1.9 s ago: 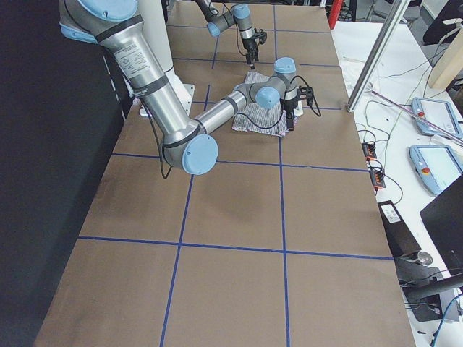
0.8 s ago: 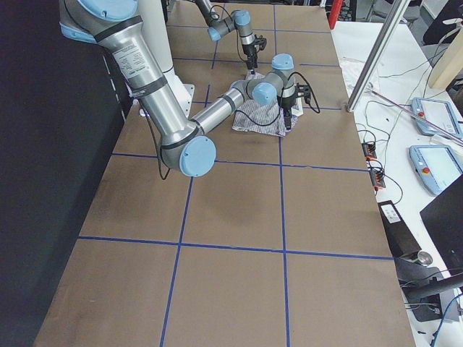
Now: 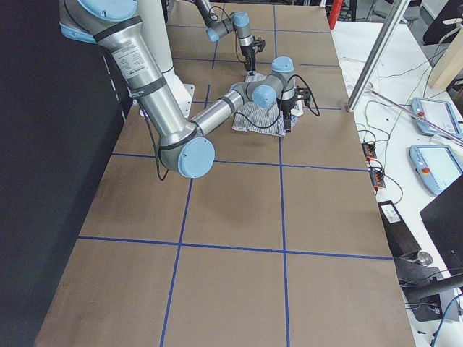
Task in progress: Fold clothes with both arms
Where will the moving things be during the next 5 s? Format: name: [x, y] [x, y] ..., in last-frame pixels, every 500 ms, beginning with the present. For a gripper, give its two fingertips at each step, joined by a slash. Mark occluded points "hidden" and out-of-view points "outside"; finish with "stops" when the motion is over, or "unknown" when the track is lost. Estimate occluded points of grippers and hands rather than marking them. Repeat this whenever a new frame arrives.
striped shirt: [266, 106] [266, 106] [267, 105] [272, 99] [278, 92] [286, 87] [292, 86] stops
robot's left gripper: [254, 72]/[251, 76] [251, 74]/[249, 78] [250, 75]/[249, 77] [256, 70]/[256, 70] [280, 58]/[280, 58] [305, 60]/[305, 60] [317, 51]/[316, 55] [318, 39]/[312, 49] stops
robot's right gripper: [288, 118]/[288, 132] [288, 119]/[288, 133] [288, 120]/[289, 133] [289, 120]/[289, 133] [296, 114]/[295, 128] [296, 110]/[296, 125] [293, 114]/[294, 128] [292, 103]/[291, 117] [295, 96]/[291, 107] [295, 96]/[291, 105] [294, 100]/[290, 109]

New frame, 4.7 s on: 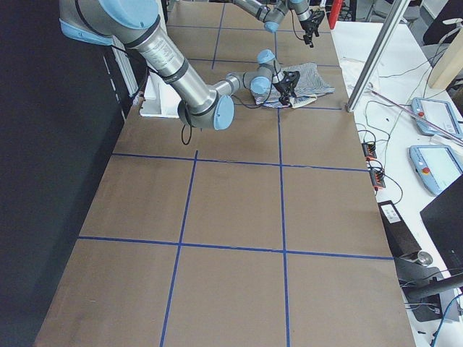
striped shirt: [292, 86] [292, 86] [292, 86] [291, 87] [289, 94] [283, 103] [279, 108] stops
robot's left gripper: [317, 38]/[311, 48] [316, 38]/[311, 48] [316, 38]/[310, 48] [315, 37]/[310, 47] [314, 38]/[309, 48] [313, 40]/[307, 50] [311, 43]/[305, 52] stops
robot's right gripper: [295, 98]/[291, 107] [293, 101]/[290, 109] [292, 102]/[290, 108] [292, 103]/[292, 104] [284, 112]/[284, 113] [271, 124]/[271, 125] [266, 118]/[265, 125] [248, 105]/[248, 116] [243, 106]/[245, 113] [243, 111]/[245, 114] [243, 111]/[244, 112]

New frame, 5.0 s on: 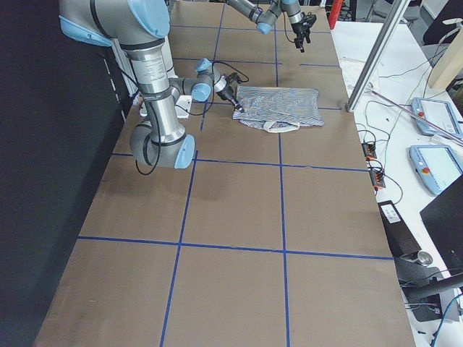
robot's left gripper: [308, 45]/[302, 53] [308, 45]/[302, 54] [307, 47]/[301, 55] [307, 47]/[301, 56] [306, 47]/[301, 56] [306, 48]/[300, 57] [305, 49]/[300, 57] [303, 50]/[298, 58] [286, 59]/[282, 64] [260, 77]/[260, 79] [249, 85]/[250, 86]
robot's right gripper: [243, 111]/[244, 112] [238, 109]/[239, 111] [234, 110]/[236, 113] [235, 113]/[236, 115] [240, 114]/[240, 114] [237, 123]/[237, 123] [233, 124]/[233, 125] [237, 106]/[238, 114] [247, 98]/[248, 114] [253, 100]/[253, 117] [254, 101]/[253, 118]

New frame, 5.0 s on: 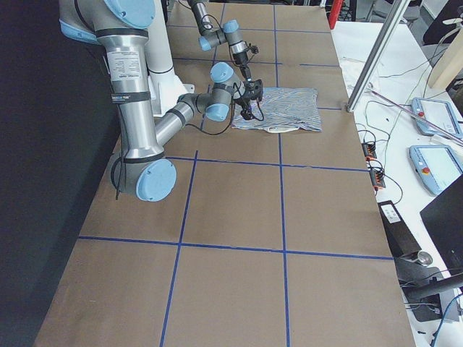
robot's left gripper: [249, 85]/[250, 86] [244, 87]/[245, 89] [241, 89]/[242, 90] stops
robot's right gripper: [254, 101]/[253, 118] [255, 101]/[254, 118] [255, 102]/[254, 119] [256, 105]/[254, 122] [256, 104]/[250, 119] [250, 105]/[242, 115] [246, 112]/[238, 120] [245, 117]/[237, 124] stops

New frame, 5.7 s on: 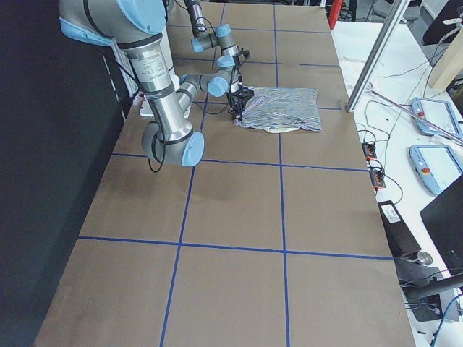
striped shirt: [278, 109] [267, 106] [257, 102] [250, 100] [257, 102] [259, 102] stops
robot's left gripper: [241, 90]/[241, 90] [240, 87]/[240, 87] [229, 63]/[229, 63] [227, 62]/[227, 62] [245, 60]/[245, 60] [265, 65]/[265, 65] [273, 74]/[273, 74] [274, 78]/[274, 78] [274, 71]/[274, 76] [275, 65]/[273, 72] [274, 65]/[273, 72]
robot's right gripper: [241, 120]/[241, 120] [241, 117]/[241, 118] [228, 97]/[228, 98] [226, 92]/[226, 92] [251, 93]/[251, 93] [265, 102]/[265, 102] [271, 110]/[270, 110] [273, 112]/[272, 112] [279, 102]/[275, 108] [274, 94]/[268, 105] [259, 103]/[254, 114]

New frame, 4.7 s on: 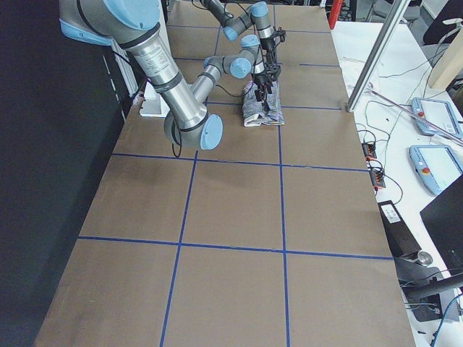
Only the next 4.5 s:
robot's left gripper: [275, 65]/[273, 72] [274, 65]/[272, 72] [274, 65]/[272, 72] [274, 65]/[272, 72] [262, 75]/[261, 83] [257, 78]/[255, 86] [258, 74]/[255, 82] [260, 58]/[255, 66] [273, 24]/[266, 34] [274, 1]/[268, 9]
robot's right gripper: [266, 98]/[261, 108] [256, 105]/[251, 116] [256, 109]/[251, 120] [258, 108]/[254, 119] [260, 97]/[256, 108] [260, 96]/[257, 107] [260, 97]/[256, 109] [266, 102]/[263, 113] [276, 142]/[280, 155] [255, 200]/[259, 222]

